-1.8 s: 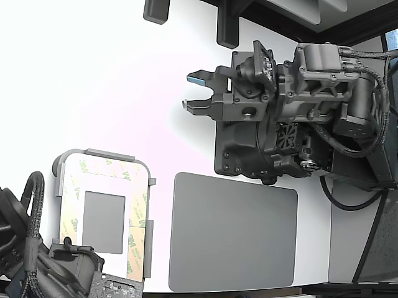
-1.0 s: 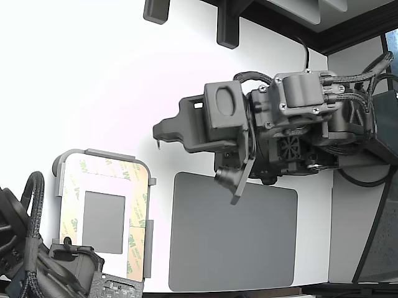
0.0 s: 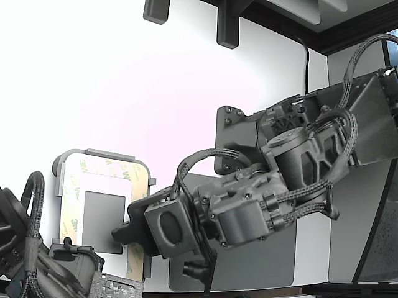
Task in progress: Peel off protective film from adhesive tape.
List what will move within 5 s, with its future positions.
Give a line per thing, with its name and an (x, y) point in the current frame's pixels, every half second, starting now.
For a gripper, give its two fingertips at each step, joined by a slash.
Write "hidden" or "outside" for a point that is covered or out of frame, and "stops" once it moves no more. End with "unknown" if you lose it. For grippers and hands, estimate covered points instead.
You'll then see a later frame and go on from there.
right gripper: (112, 234)/(121, 240) (112, 246)/(120, 251) (112, 256)/(120, 261) (111, 261)/(119, 265) (111, 263)/(118, 267) (112, 265)/(119, 269) stops

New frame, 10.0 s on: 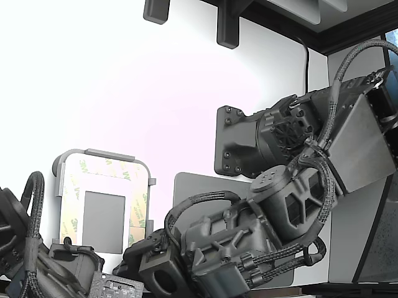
right gripper: (113, 273)/(120, 276) (110, 269)/(118, 273) (113, 269)/(121, 273) (115, 270)/(123, 273) (118, 271)/(125, 274) (119, 271)/(125, 274) (120, 270)/(125, 273) (120, 269)/(126, 272) (119, 267)/(125, 270) (117, 264)/(123, 268) (116, 261)/(122, 265)

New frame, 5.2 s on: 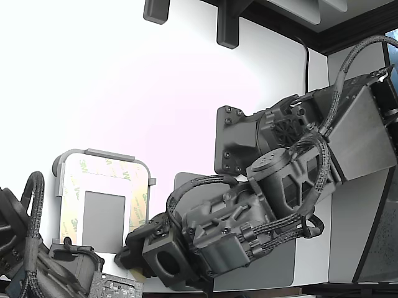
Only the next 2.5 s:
right gripper: (115, 259)/(121, 264) (121, 255)/(124, 251) (177, 203)/(181, 201) (181, 162)/(182, 169) (184, 121)/(184, 137) (188, 79)/(185, 106)

